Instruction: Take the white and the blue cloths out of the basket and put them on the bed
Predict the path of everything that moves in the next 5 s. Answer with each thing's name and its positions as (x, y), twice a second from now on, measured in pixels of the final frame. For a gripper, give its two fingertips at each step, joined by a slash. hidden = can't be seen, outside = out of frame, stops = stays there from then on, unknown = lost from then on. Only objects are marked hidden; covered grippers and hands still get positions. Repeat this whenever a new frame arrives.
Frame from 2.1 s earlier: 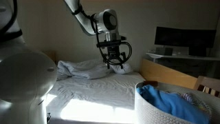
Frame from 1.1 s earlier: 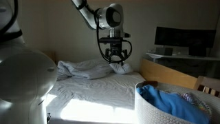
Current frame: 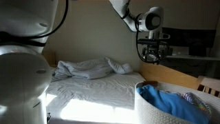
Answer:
white cloth with colourful print: (189, 102) (189, 102) (189, 102) (189, 102) (189, 103) (187, 103) (185, 104) (185, 103) (182, 95) (174, 78) (153, 56)
blue cloth: (173, 105) (173, 105) (173, 105) (173, 105) (173, 105) (172, 105) (172, 105) (172, 105) (171, 103) (171, 105) (172, 109)
gripper: (157, 64)/(146, 62) (180, 72)/(166, 69) (205, 73)/(186, 70) (218, 89)/(195, 85) (210, 103)/(188, 97) (196, 106)/(176, 99) (188, 107)/(171, 101) (184, 107)/(177, 104) (184, 99)/(180, 98) (181, 71)/(178, 71) (163, 48)/(160, 47)

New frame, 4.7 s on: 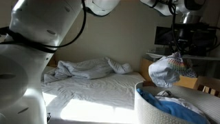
white cloth with colourful print: (169, 70) (146, 50) (124, 44) (121, 44) (107, 53) (89, 56) (85, 60) (86, 61) (89, 72) (91, 83) (93, 91)
gripper: (178, 62)/(175, 61) (152, 43)/(150, 43) (130, 37)/(128, 36) (128, 38)/(127, 37) (115, 47)/(113, 46) (96, 50)/(94, 49) (92, 53)/(90, 53) (92, 55)/(91, 54) (92, 64)/(91, 63) (95, 80)/(94, 80) (97, 86)/(96, 86)

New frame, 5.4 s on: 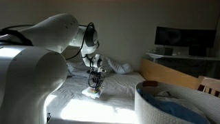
white cloth with colourful print: (93, 92) (92, 99) stops
gripper: (97, 87)/(95, 87) (96, 98)/(95, 97) (96, 99)/(95, 98) (96, 98)/(95, 98) (100, 94)/(94, 94) (107, 79)/(100, 79) (118, 66)/(111, 67) (132, 62)/(125, 63) (149, 62)/(142, 62) (149, 62)/(143, 62) (162, 64)/(153, 64)

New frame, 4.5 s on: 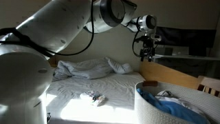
blue cloth: (172, 109) (172, 109) (172, 109) (172, 109) (172, 109) (170, 109) (168, 110) (170, 107) (162, 90) (154, 71) (144, 54)
gripper: (149, 62)/(143, 62) (164, 65)/(154, 64) (186, 86)/(169, 83) (193, 112)/(172, 107) (197, 116)/(173, 111) (199, 120)/(181, 117) (187, 122)/(182, 121) (187, 114)/(182, 114) (180, 78)/(175, 78) (169, 57)/(166, 57) (150, 46)/(147, 46)

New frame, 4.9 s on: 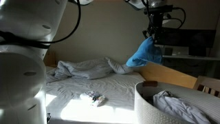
blue cloth: (146, 55) (133, 52) (119, 49) (104, 49) (93, 47) (92, 49) (92, 54) (91, 59) (90, 70) (91, 81) (91, 84)
gripper: (154, 47)/(151, 47) (130, 41)/(127, 41) (127, 42)/(125, 42) (108, 43)/(106, 42) (98, 41)/(96, 41) (98, 43)/(96, 43) (96, 53)/(95, 52) (97, 54)/(95, 53) (94, 64)/(93, 64) (97, 75)/(95, 75) (97, 78)/(96, 78)

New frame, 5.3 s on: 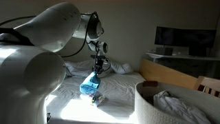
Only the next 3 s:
blue cloth: (90, 84) (86, 81) (91, 93) (94, 97) stops
gripper: (96, 78)/(94, 78) (90, 76)/(88, 76) (96, 88)/(95, 88) (102, 94)/(100, 94) (103, 87)/(98, 88) (110, 73)/(102, 73) (122, 72)/(113, 72)

